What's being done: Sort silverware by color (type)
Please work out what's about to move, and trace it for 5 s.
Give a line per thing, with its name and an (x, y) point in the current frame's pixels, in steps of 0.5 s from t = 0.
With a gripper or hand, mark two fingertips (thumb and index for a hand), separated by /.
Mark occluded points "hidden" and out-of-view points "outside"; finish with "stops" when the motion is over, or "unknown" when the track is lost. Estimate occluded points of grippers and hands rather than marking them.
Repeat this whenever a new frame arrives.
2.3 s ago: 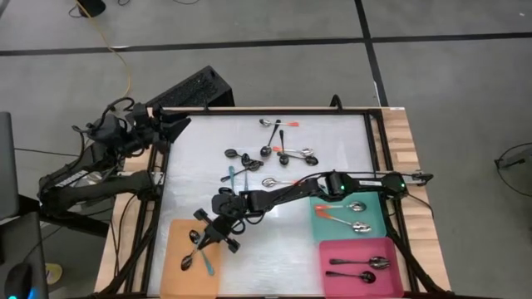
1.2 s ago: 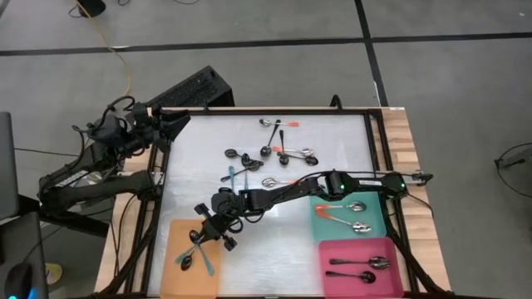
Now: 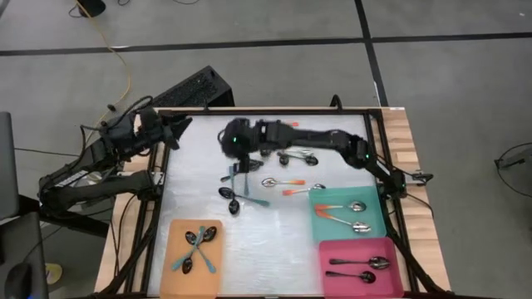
hand on the right: outside outside (286, 277)/(298, 266) (272, 278)/(283, 270) (293, 290)/(308, 281) outside outside outside outside outside outside
robot's left gripper: (187, 114)/(192, 118) (189, 118)/(194, 123) (197, 127)/(202, 131) (201, 128)/(206, 131) (207, 123)/(212, 126) (244, 113)/(248, 115) (260, 115)/(265, 116) (260, 123)/(266, 124) (260, 125)/(266, 127) (258, 119)/(263, 120) (257, 115)/(263, 116)
robot's right gripper: (230, 150)/(230, 146) (254, 126)/(255, 122) (271, 109)/(274, 103) (257, 121)/(262, 111) (272, 120)/(276, 111) (296, 105)/(302, 94) (313, 101)/(320, 89) (314, 111)/(320, 99) stops

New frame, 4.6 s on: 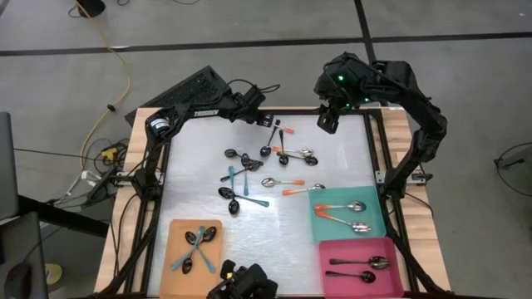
orange-handled silver spoon: (275, 125) (275, 125) (276, 126) (278, 126) (278, 126) (279, 126) (281, 127) (285, 126) stops
robot's left gripper: (256, 117)/(262, 119) (258, 115)/(264, 116) (256, 116)/(262, 118) (260, 116)/(265, 117) (262, 117)/(266, 119) (260, 116)/(265, 118) (264, 124)/(269, 126) (268, 122)/(269, 123) (271, 125)/(271, 125) (272, 119)/(272, 119) (261, 122)/(261, 122)
robot's right gripper: (314, 113)/(319, 100) (314, 113)/(319, 100) (314, 113)/(319, 100) (314, 113)/(319, 100) (313, 113)/(319, 100) (313, 113)/(319, 100) (313, 113)/(318, 100) (313, 113)/(318, 100) (314, 113)/(319, 100) (311, 104)/(316, 93) (300, 118)/(305, 109)

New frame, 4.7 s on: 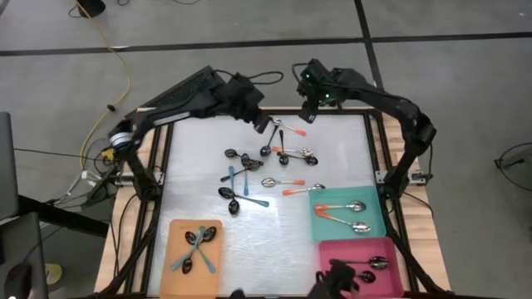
robot's left gripper: (269, 119)/(269, 119) (253, 117)/(253, 117) (244, 113)/(246, 116) (243, 113)/(246, 117) (244, 102)/(247, 105) (250, 117)/(252, 119) stops
robot's right gripper: (304, 108)/(309, 99) (291, 121)/(296, 112) (290, 128)/(294, 119) (291, 130)/(293, 120) (285, 111)/(288, 100) (282, 93)/(283, 93) (271, 106)/(271, 106) (264, 110)/(264, 110) (261, 117)/(261, 117) (284, 118)/(284, 118) (279, 125)/(279, 125)

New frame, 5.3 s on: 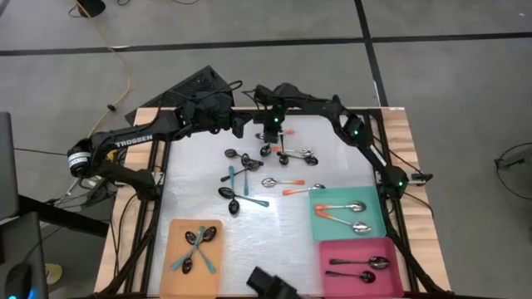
black spoon: (283, 149) (283, 149) (283, 149) (283, 149) (283, 149) (283, 149) (283, 149) (283, 149) (283, 149) (285, 156) (286, 160)
hand on the right: outside (275, 297)/(287, 289) (271, 297)/(285, 290) outside outside (268, 297)/(283, 290) (258, 297)/(284, 292) (245, 294)/(288, 289) (290, 289)/(301, 280) (287, 293)/(300, 285) outside
robot's left gripper: (249, 115)/(252, 117) (253, 126)/(255, 128) (253, 135)/(255, 137) (246, 126)/(248, 129) (244, 127)/(246, 130) stops
robot's right gripper: (266, 143)/(266, 143) (269, 132)/(269, 129) (265, 141)/(264, 130) (266, 143)/(267, 132) (266, 145)/(267, 134) (263, 144)/(263, 133) (265, 138)/(265, 133) (266, 132)/(266, 129) (279, 140)/(281, 131) (276, 142)/(278, 134) (280, 142)/(280, 139)

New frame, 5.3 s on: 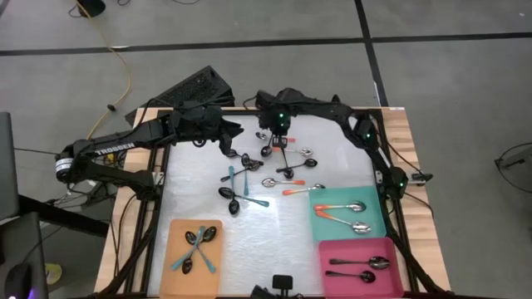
robot's left gripper: (240, 126)/(243, 129) (240, 121)/(244, 124) (261, 134)/(268, 137) (254, 131)/(264, 133) (249, 128)/(260, 130) (249, 129)/(261, 131) (257, 139)/(268, 141) (261, 137)/(265, 137) (262, 137)/(264, 137) (262, 130)/(269, 130) (259, 128)/(267, 127)
robot's right gripper: (278, 137)/(278, 136) (302, 124)/(302, 123) (335, 121)/(335, 120) (331, 133)/(332, 131) (324, 140)/(324, 138) (324, 140)/(324, 138) (325, 142)/(325, 141) (327, 146)/(326, 145) stops

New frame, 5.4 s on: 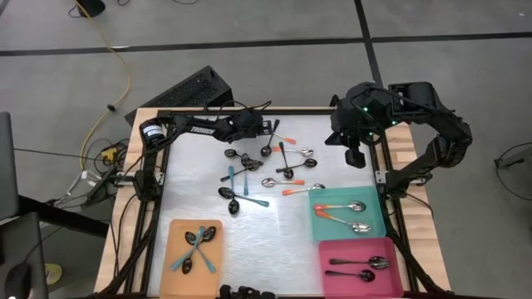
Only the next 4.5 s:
orange-handled silver spoon: (276, 135) (274, 142) (278, 147) (288, 149) (283, 154) (279, 160) (270, 163) (260, 166) (254, 167) (248, 164)
robot's left gripper: (258, 128)/(261, 127) (263, 131)/(263, 131) (267, 129)/(267, 129) (277, 132)/(277, 132) (278, 142)/(278, 142) (267, 141)/(267, 141) (267, 141)/(267, 141) (267, 141)/(267, 141) (265, 142)/(265, 142) (263, 145)/(263, 145)
robot's right gripper: (326, 146)/(326, 145) (326, 146)/(326, 144) (325, 138)/(325, 137) (327, 126)/(327, 125) (329, 122)/(330, 121) (299, 158)/(297, 151) (268, 156)/(270, 143) (261, 157)/(262, 143) stops

